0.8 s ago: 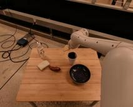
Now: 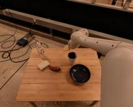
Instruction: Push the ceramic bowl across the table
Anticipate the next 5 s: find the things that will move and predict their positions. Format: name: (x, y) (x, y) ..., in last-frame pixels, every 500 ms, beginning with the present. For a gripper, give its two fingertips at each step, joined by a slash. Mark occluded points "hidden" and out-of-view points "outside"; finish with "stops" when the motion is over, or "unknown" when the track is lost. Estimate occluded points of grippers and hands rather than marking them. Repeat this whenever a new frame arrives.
robot's right gripper: (64, 52)/(75, 48) (64, 52)/(75, 48) (64, 52)/(75, 48) (64, 52)/(75, 48) (64, 52)/(76, 48) (64, 55)/(75, 50) (61, 58)/(73, 54) (56, 62)/(68, 58) (54, 65)/(67, 63) (55, 65)/(67, 64) (55, 66)/(67, 66)

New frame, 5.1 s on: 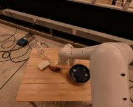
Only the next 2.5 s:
black ceramic bowl: (80, 74) (83, 76) (85, 78) (89, 81) (93, 84) (94, 85)
robot's right gripper: (55, 67)/(68, 66) (59, 67)/(72, 68) (62, 68)/(75, 70) (66, 71)/(78, 73) (69, 72)/(82, 75) (68, 71)/(81, 74)

